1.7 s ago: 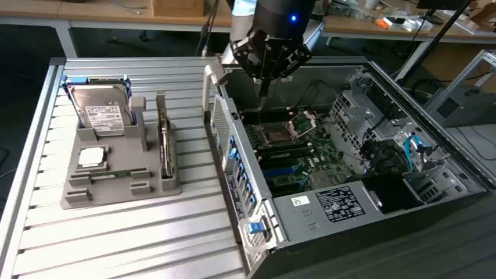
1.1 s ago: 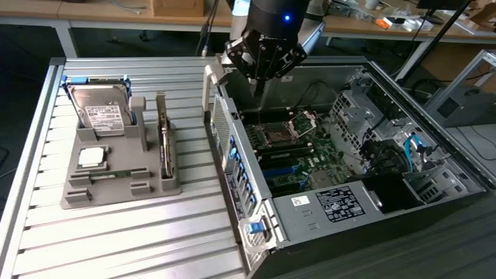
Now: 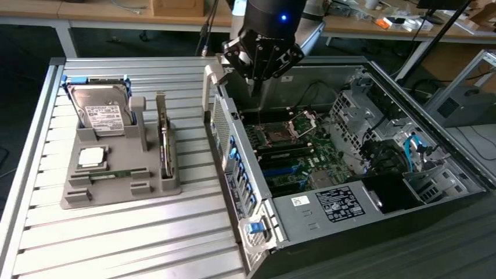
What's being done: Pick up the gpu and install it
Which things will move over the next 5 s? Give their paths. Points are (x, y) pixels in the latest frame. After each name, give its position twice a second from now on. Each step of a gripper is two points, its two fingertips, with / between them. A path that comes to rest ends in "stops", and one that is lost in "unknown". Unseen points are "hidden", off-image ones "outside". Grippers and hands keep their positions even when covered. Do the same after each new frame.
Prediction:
gripper: (254, 92)/(254, 92) (253, 92)/(252, 92) (252, 93)/(252, 93) (251, 93)/(251, 93) (250, 93)/(250, 93) (249, 93)/(249, 93) (247, 93)/(247, 93) stops

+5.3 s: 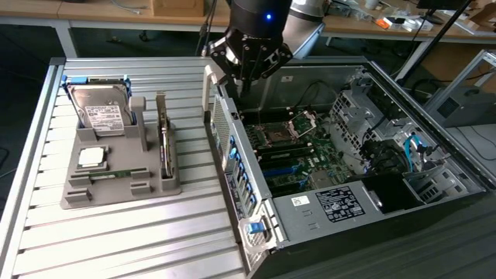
gripper: (243, 93)/(243, 93) (242, 93)/(241, 93) (240, 93)/(240, 93) (239, 93)/(239, 93) (238, 93)/(238, 93) (237, 94)/(237, 94) (237, 94)/(236, 94) (235, 94)/(235, 94) (234, 94)/(234, 94) stops

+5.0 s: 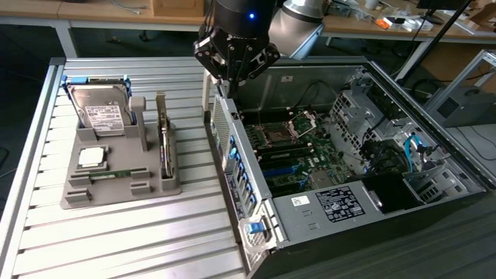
gripper: (231, 94)/(231, 94) (230, 94)/(230, 94) (229, 94)/(229, 94) (228, 94)/(228, 94) (227, 94)/(227, 94) (226, 94)/(226, 94) (225, 94)/(225, 94) (224, 94)/(224, 94) (223, 94)/(223, 94) stops

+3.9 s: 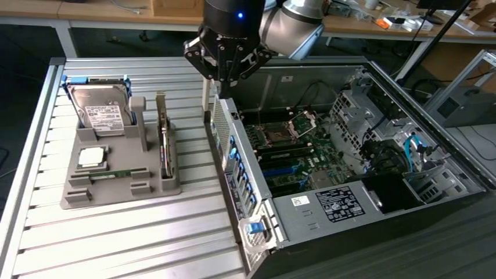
gripper: (223, 94)/(223, 94) (222, 94)/(221, 94) (220, 95)/(220, 95) (219, 95)/(219, 95) (218, 95)/(218, 95) (217, 95)/(217, 95) (216, 95)/(216, 95) stops

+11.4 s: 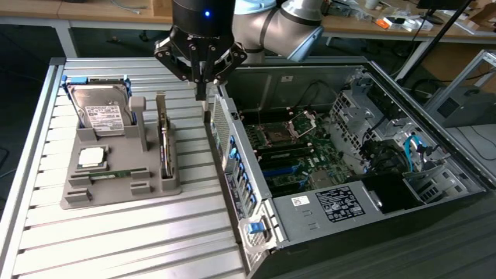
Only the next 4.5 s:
gripper: (201, 96)/(200, 96) (200, 96)/(200, 96) (199, 96)/(199, 96) (198, 96)/(197, 96) (196, 96)/(196, 96) (193, 96)/(193, 96) (192, 96)/(191, 96) (188, 96)/(188, 96) stops

